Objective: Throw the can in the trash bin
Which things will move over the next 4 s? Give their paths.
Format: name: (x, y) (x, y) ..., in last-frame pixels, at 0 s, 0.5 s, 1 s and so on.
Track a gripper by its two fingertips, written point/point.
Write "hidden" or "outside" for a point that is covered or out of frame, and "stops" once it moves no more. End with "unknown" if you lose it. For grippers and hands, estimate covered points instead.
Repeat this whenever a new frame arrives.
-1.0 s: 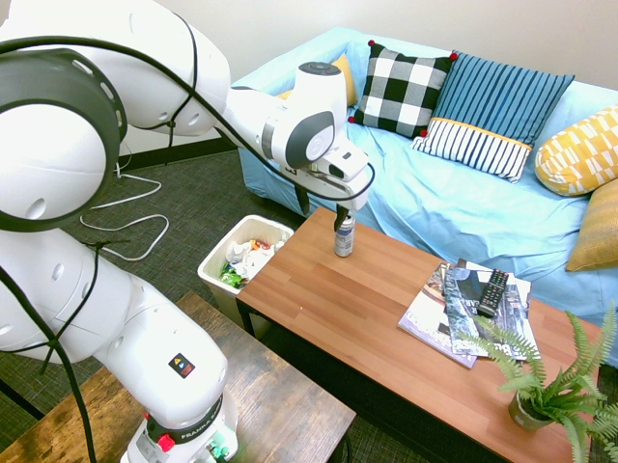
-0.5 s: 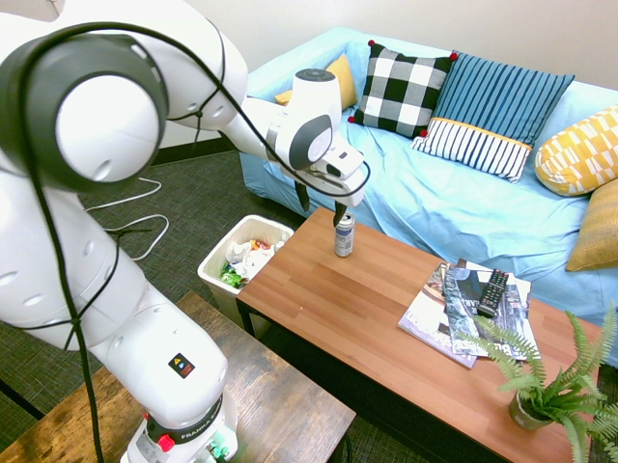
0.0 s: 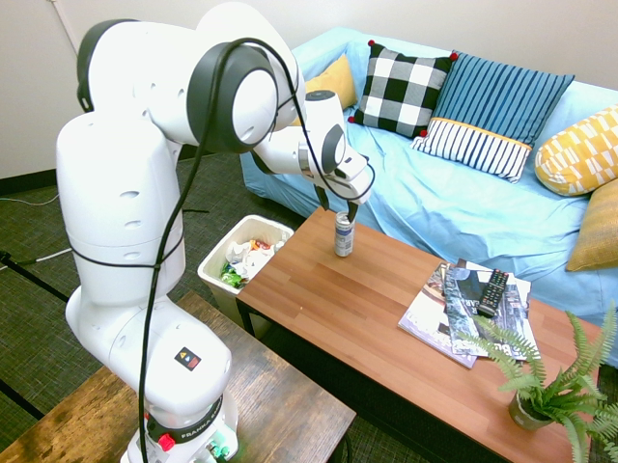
silver and blue drink can: (345, 234) (345, 234) (345, 234) (342, 232) (321, 222) (289, 216) (244, 232) (247, 240) (249, 240)
gripper: (351, 219)/(328, 207) (355, 231)/(335, 220) (357, 239)/(337, 227) (356, 237)/(337, 225) (356, 234)/(341, 225) (298, 210)/(288, 206) (244, 230)/(233, 228) (252, 239)/(242, 237) (254, 230)/(240, 228)

